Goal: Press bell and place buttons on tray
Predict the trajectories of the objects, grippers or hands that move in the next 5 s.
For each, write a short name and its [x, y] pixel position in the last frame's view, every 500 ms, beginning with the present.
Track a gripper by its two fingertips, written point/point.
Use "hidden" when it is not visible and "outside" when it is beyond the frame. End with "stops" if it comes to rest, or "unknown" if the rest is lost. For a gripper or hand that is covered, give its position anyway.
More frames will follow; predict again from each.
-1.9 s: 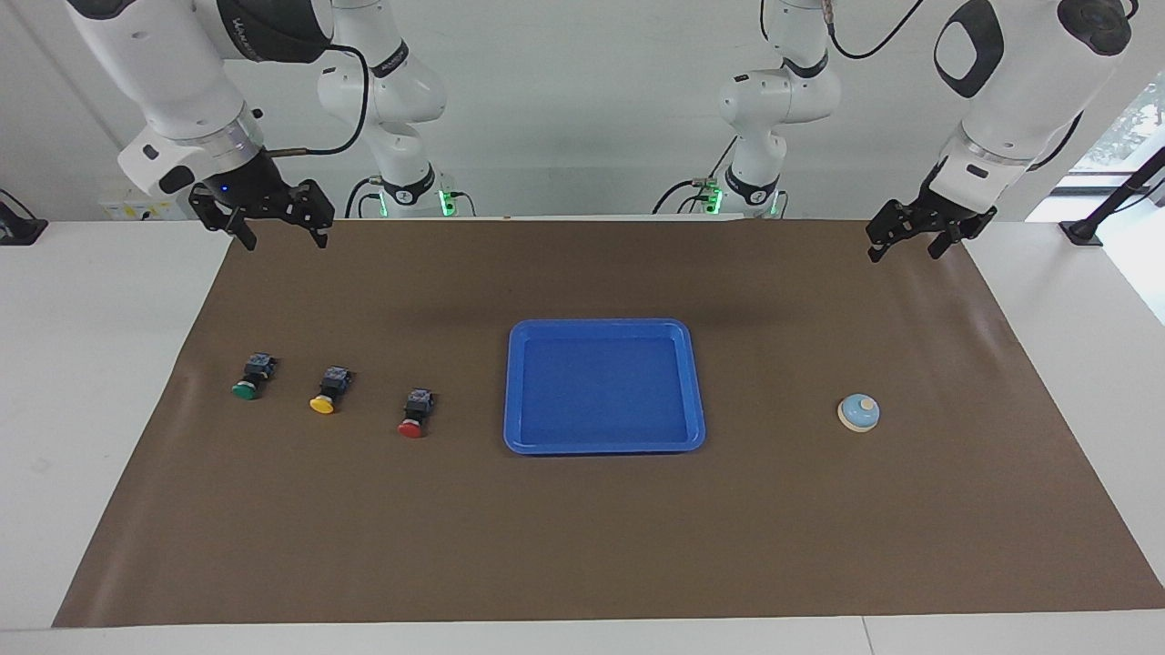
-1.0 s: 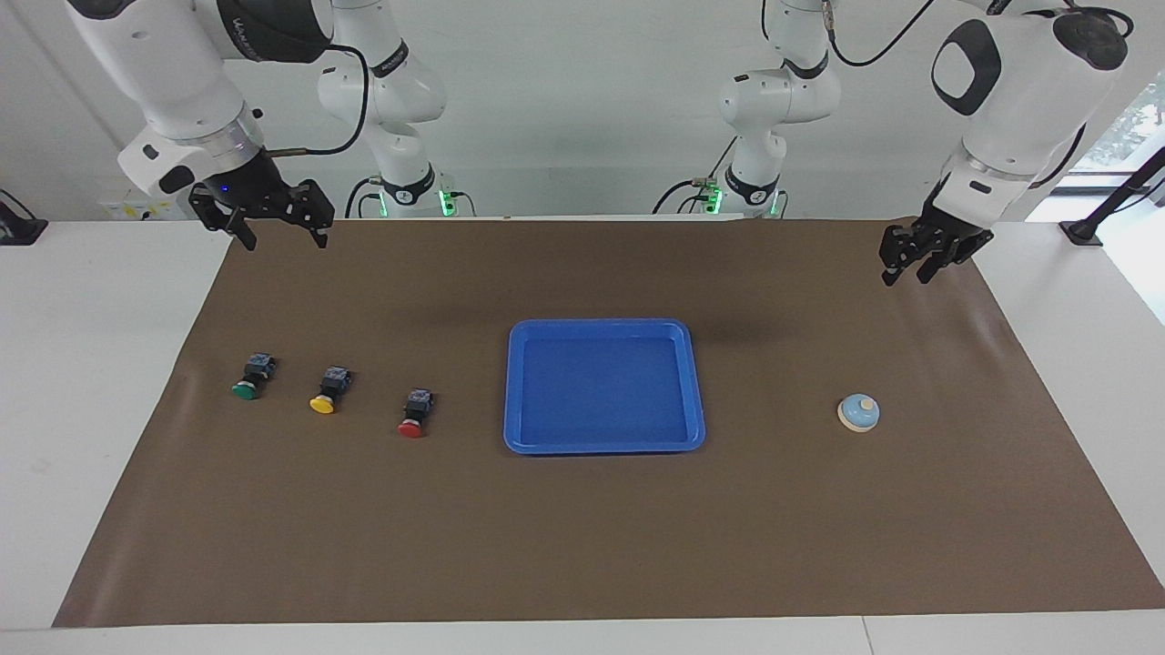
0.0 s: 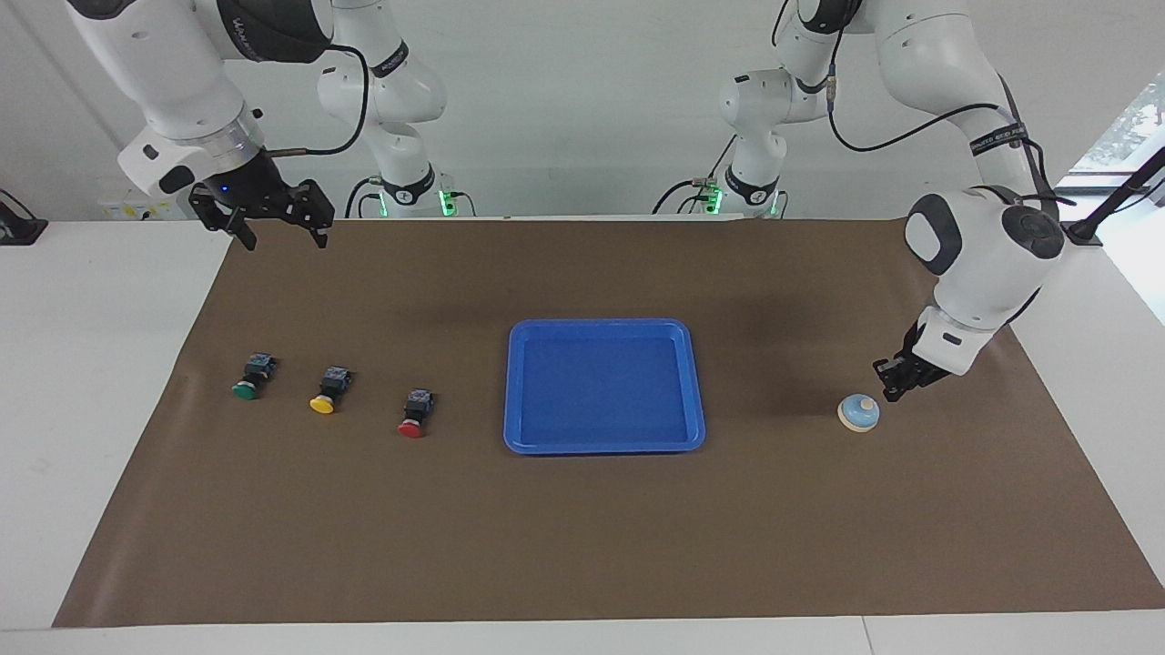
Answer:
robot's left gripper: [895, 396]/[896, 396] [883, 402]/[883, 402] [878, 407]/[878, 407] [876, 373]/[912, 369] [881, 292]/[934, 286] [880, 229]/[936, 224] stops

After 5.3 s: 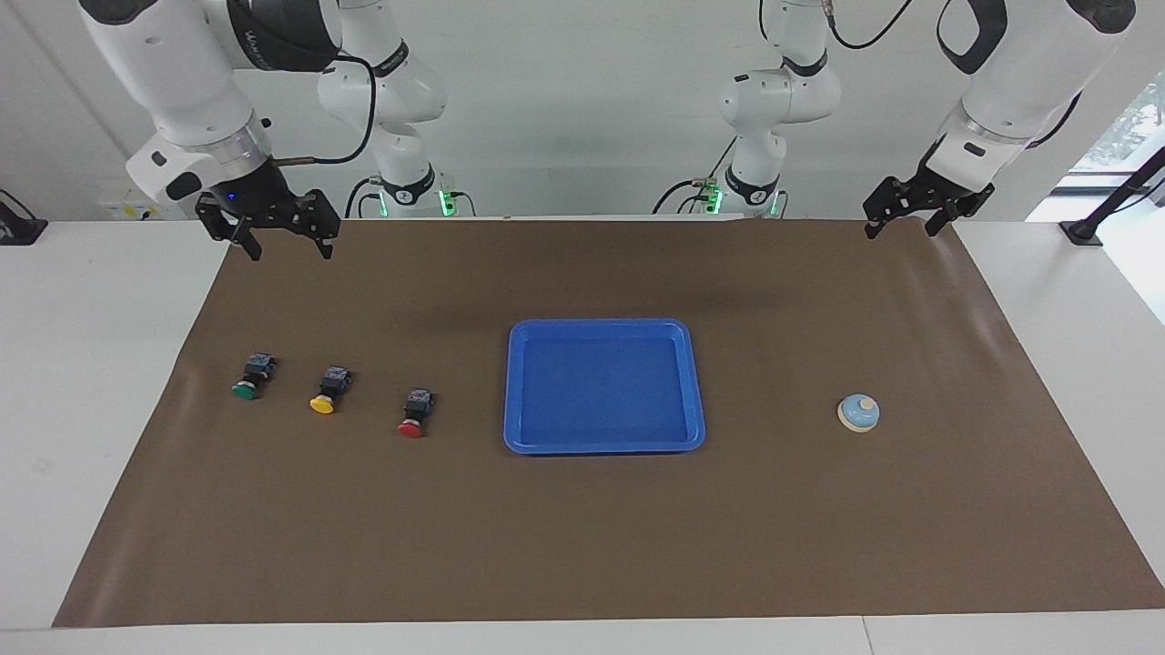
red push button: [415, 413] [415, 413] [415, 413] [415, 413] [417, 413] [422, 412] [425, 406] [491, 380] [550, 373] [556, 384] [555, 384]
robot's right gripper: [261, 256]/[327, 255] [321, 306]/[381, 308] [376, 375]/[430, 378] [388, 403]/[439, 406] [396, 412]/[445, 415] [411, 416]/[433, 417] [410, 410]/[432, 411] [486, 370]/[509, 375] [543, 378]/[564, 383] [546, 386]/[566, 390] [540, 382]/[570, 391]

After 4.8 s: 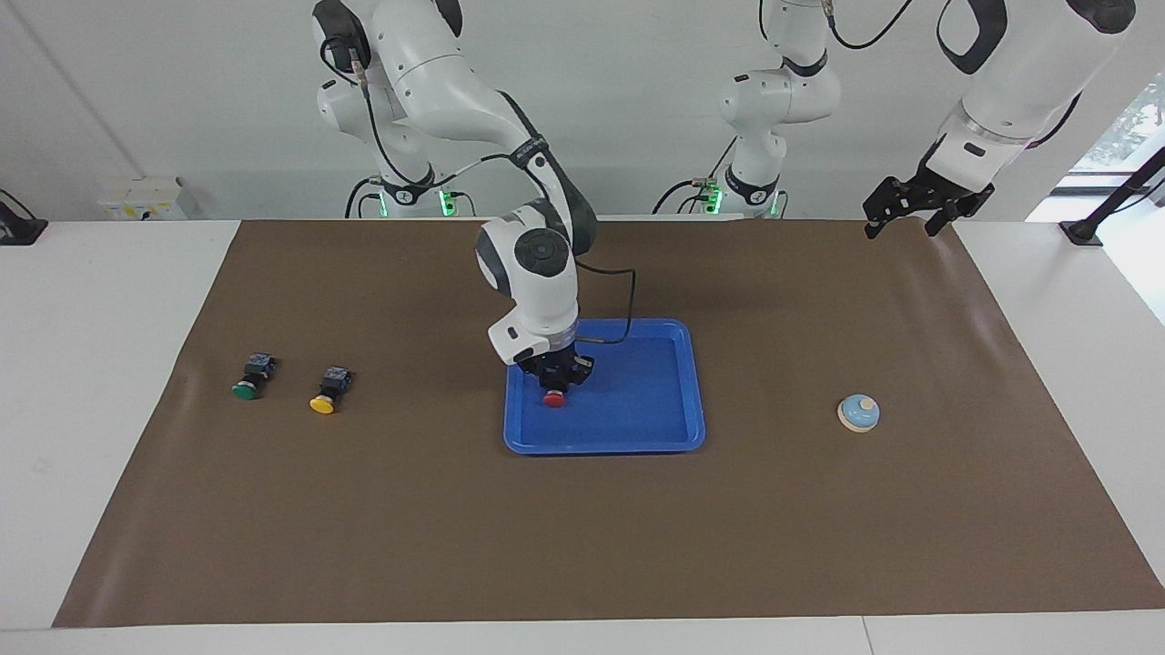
yellow push button: [329, 389] [329, 389] [329, 389] [329, 389] [329, 389] [329, 389] [334, 389] [361, 388] [488, 364] [576, 364] [602, 379]
robot's right gripper: [545, 385]/[565, 390] [515, 372]/[561, 389] [383, 358]/[434, 376] [298, 369]/[346, 383] [309, 373]/[353, 386] [310, 379]/[351, 391] [326, 386]/[345, 392] [356, 381]/[378, 386] [481, 358]/[504, 362] [568, 360]/[590, 364] [594, 376]/[615, 378]

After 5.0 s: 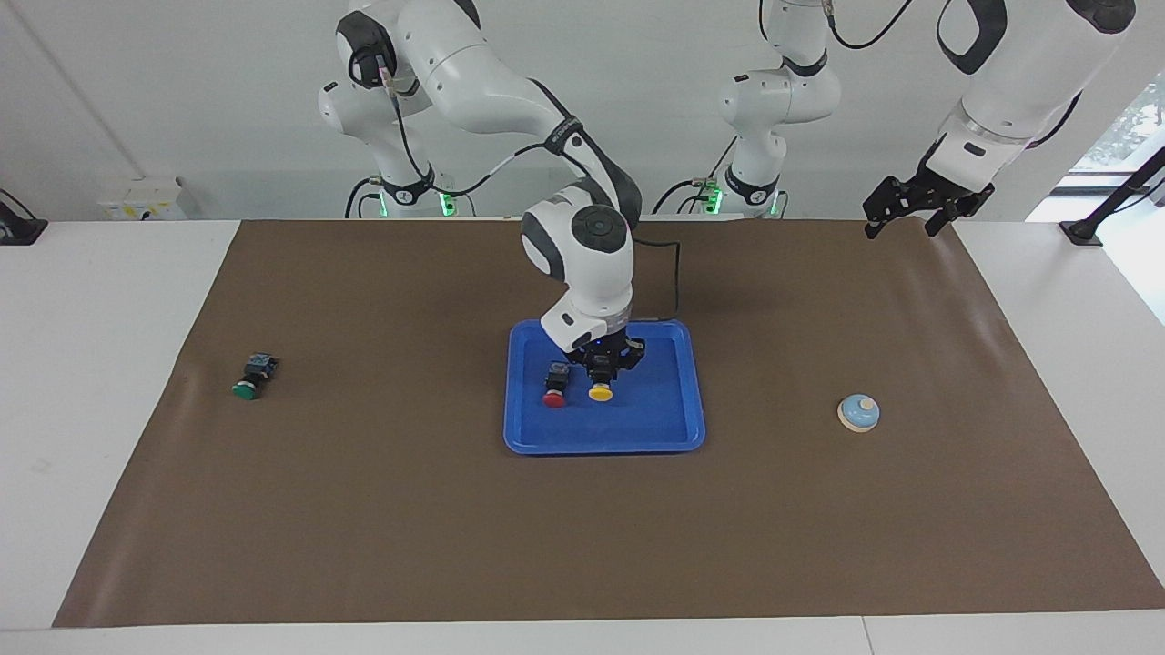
green push button: [253, 377] [253, 377] [253, 377] [253, 377] [253, 377] [253, 377] [253, 377] [253, 377] [251, 377] [258, 380] [308, 387]
robot's right gripper: [591, 374]/[613, 377] [611, 379]/[632, 381] [602, 378]/[637, 382] [547, 368]/[597, 382] [381, 364]/[436, 378] [240, 370]/[295, 381] [219, 368]/[267, 377] [224, 361]/[271, 369] [234, 360]/[273, 367] [248, 370]/[269, 372] [304, 375]/[327, 376]

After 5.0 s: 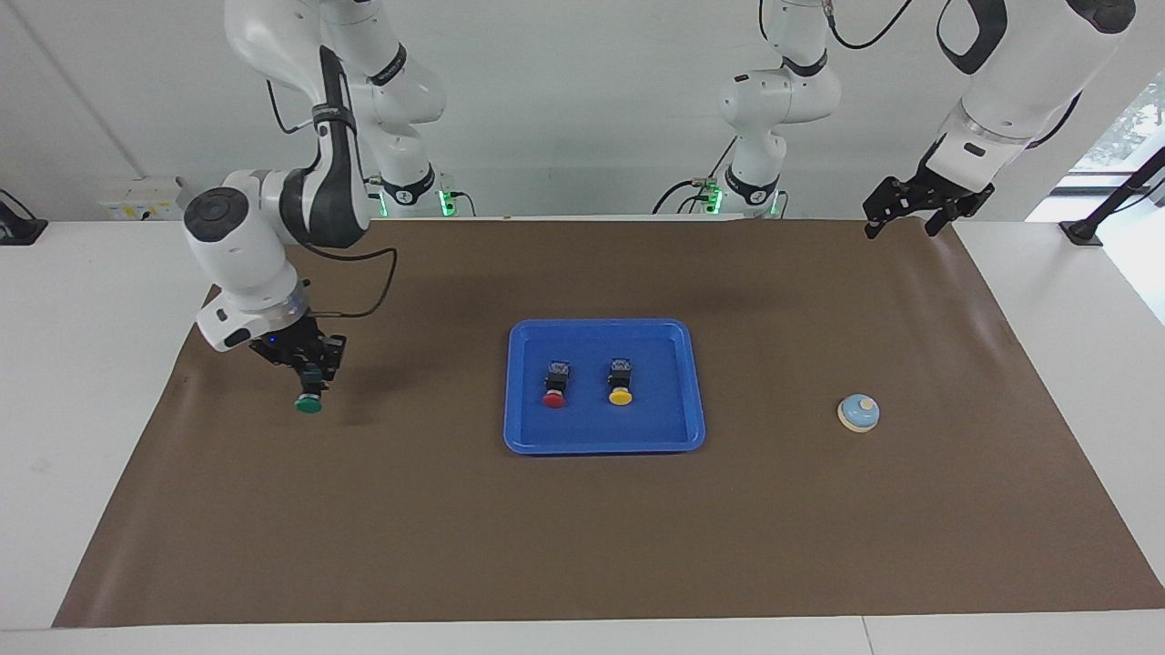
green push button: [311, 388] [469, 355] [595, 352] [652, 357] [661, 366] stops
robot's left gripper: [875, 232]/[931, 228] [875, 231]/[931, 228] [875, 231]/[931, 227] [885, 238]/[940, 233] [896, 252]/[950, 246] [894, 263]/[947, 257] [899, 273]/[935, 269] [907, 329]/[908, 329] [897, 381]/[898, 381] [888, 390]/[888, 390] [875, 406]/[875, 406]
robot's right gripper: [311, 374]/[335, 376] [464, 345]/[488, 347] [594, 335]/[617, 337] [647, 348]/[669, 349] [647, 361]/[669, 361] [649, 356]/[674, 355] [634, 344]/[683, 343] [554, 347]/[609, 354] [435, 334]/[496, 337] [304, 302]/[370, 299] [266, 235]/[330, 237]

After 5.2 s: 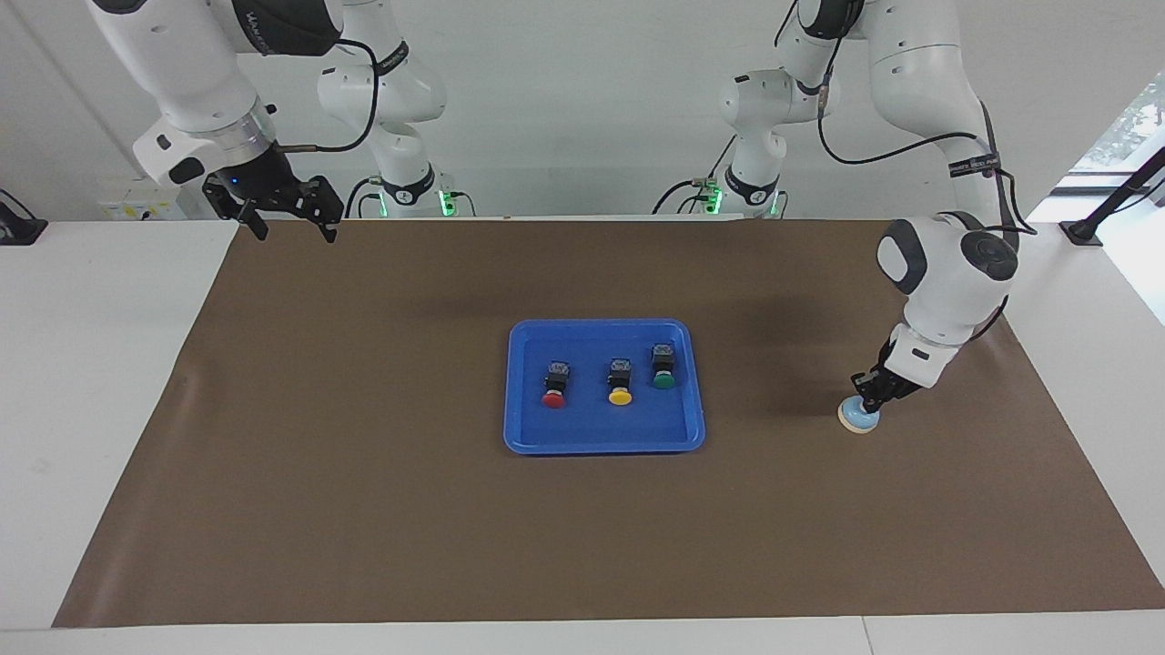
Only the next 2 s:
robot's left gripper: [875, 408]/[875, 408] [880, 375]/[893, 373] [892, 266]/[947, 261] [892, 249]/[949, 244] [879, 253]/[937, 250]

